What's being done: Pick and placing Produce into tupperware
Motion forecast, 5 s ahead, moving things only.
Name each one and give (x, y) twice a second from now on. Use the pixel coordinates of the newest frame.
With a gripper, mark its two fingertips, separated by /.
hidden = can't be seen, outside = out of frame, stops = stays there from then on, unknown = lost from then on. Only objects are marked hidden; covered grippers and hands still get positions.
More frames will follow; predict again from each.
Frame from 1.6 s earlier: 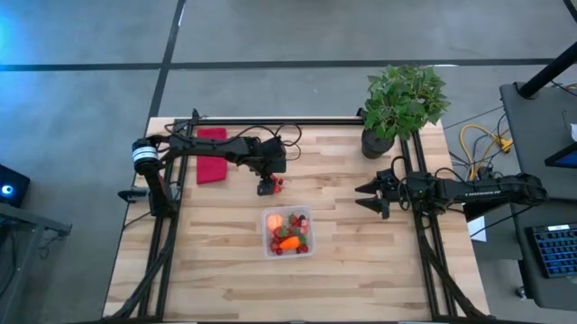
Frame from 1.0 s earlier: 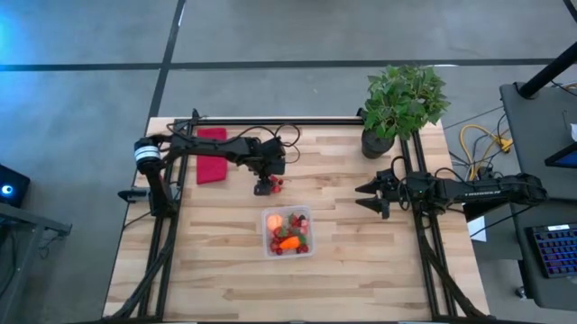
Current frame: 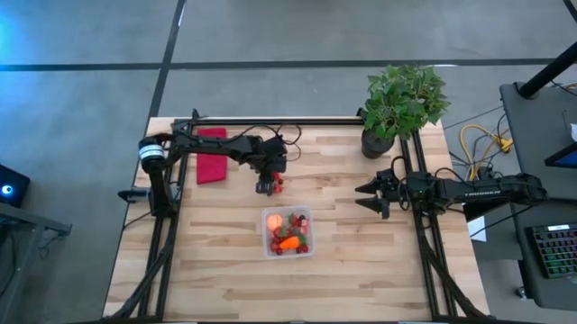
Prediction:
red strawberry: (275, 177) (277, 199) (279, 221) (278, 228) stops
strawberry with green leaves: (277, 188) hidden hidden hidden (277, 188) (277, 188) (277, 188) (277, 188) (277, 190) (277, 201) (279, 218)
robot's left gripper: (275, 172)/(275, 178) (281, 174)/(280, 181) (278, 219)/(278, 225) (280, 209)/(281, 222) (268, 179)/(270, 192) (275, 182)/(275, 194) (276, 181)/(277, 193) (277, 183)/(278, 194) (277, 183)/(278, 190) (278, 179)/(278, 186) (279, 212)/(279, 220)

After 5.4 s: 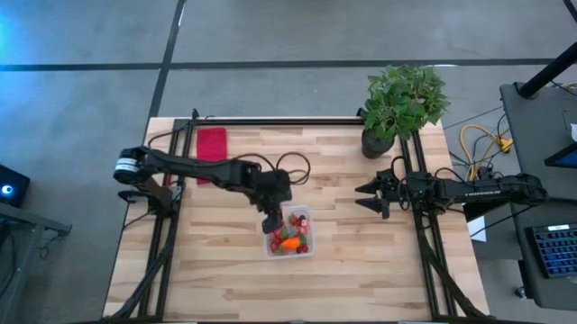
robot's left gripper: (281, 211)/(283, 222) (283, 170)/(285, 183) (281, 176)/(281, 188) (283, 178)/(282, 189) (284, 179)/(284, 187) (282, 179)/(282, 185) (283, 178)/(283, 183) (283, 178)/(283, 181) (282, 209)/(283, 216) (262, 181)/(268, 187) (263, 186)/(270, 190)

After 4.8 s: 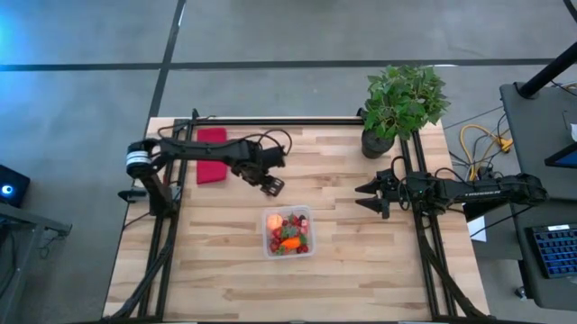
robot's left gripper: (261, 182)/(268, 187) (263, 189)/(270, 194) (268, 189)/(275, 193) (265, 188)/(272, 192) (269, 188)/(273, 190) (290, 199)/(292, 202) (291, 217)/(293, 221) (292, 206)/(297, 216) (268, 191)/(271, 202) (240, 186)/(236, 197) (229, 179)/(226, 190)

